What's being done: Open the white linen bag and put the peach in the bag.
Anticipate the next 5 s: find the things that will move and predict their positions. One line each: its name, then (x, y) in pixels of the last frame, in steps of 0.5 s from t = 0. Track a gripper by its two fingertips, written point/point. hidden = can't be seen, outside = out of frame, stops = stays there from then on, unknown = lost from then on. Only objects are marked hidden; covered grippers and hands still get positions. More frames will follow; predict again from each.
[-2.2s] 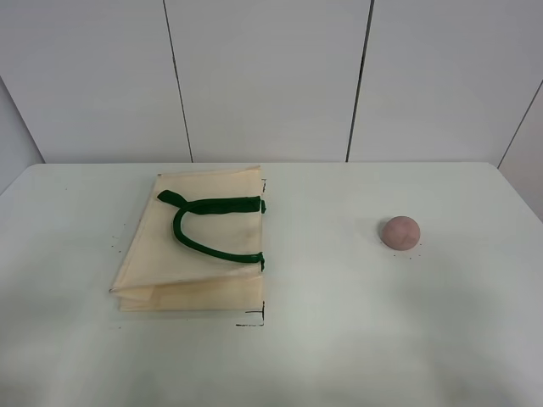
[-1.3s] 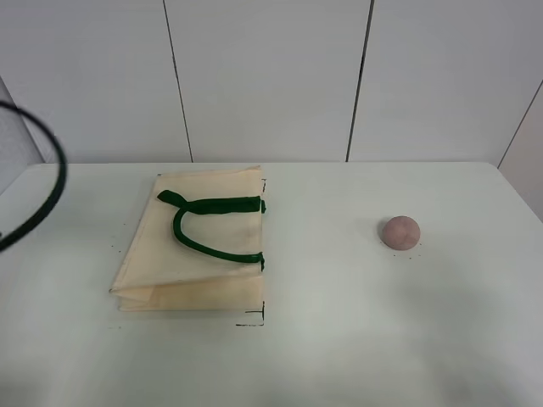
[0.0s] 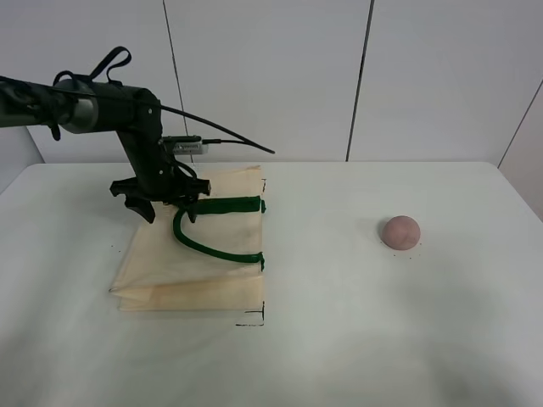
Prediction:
white linen bag with green handles: (195, 242) (195, 242) (194, 241) (191, 236) (187, 219) (194, 215) stops
pink peach: (400, 232) (400, 232) (400, 232) (400, 232) (400, 232) (400, 232) (400, 232) (400, 232) (401, 232) (401, 229) (344, 167)
left gripper: (151, 223)/(193, 222) (163, 232)/(196, 231) (176, 231)/(189, 231) (169, 180)/(176, 180) (149, 68)/(160, 70) (149, 56)/(160, 59) (151, 62)/(162, 63) (152, 63)/(163, 64) (152, 63)/(163, 64) (152, 63)/(163, 64) (148, 56)/(159, 58)
right gripper: outside outside outside outside outside outside (419, 203)/(480, 202) (395, 219)/(447, 215) (380, 235)/(423, 229) (394, 228)/(404, 223) (337, 167)/(349, 161)

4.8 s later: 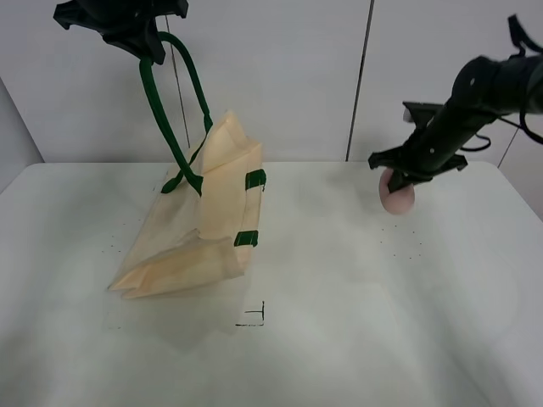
white linen bag with green handles: (197, 216) (198, 214) (198, 214) (198, 214) (199, 215) (200, 216) (200, 216) (200, 216) (200, 216) (201, 222) (203, 230)
pink peach: (396, 192) (288, 140) (224, 192) (213, 189) (200, 210) (194, 220) (194, 220) (194, 220) (194, 220) hidden hidden
left gripper: (151, 62)/(162, 64) (144, 49)/(156, 51) (143, 47)/(154, 50) (143, 48)/(154, 50) (144, 48)/(156, 51) (145, 49)/(157, 52) (145, 50)/(157, 53) (145, 50)/(157, 53) (145, 50)/(157, 53) (153, 79)/(170, 81) (164, 118)/(187, 119)
right gripper: (390, 192)/(400, 187) (280, 139)/(293, 134) (216, 189)/(228, 182) (196, 193)/(227, 183) (264, 188)/(308, 178) (344, 181)/(395, 176) (399, 176)/(455, 176) outside outside outside outside

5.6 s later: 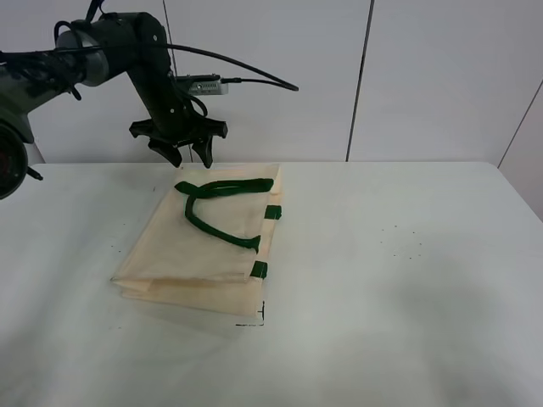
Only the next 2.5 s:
left gripper: (177, 167)/(209, 168) (134, 169)/(170, 170) (85, 172)/(124, 171) (24, 185)/(71, 184) (0, 293)/(0, 285) outside

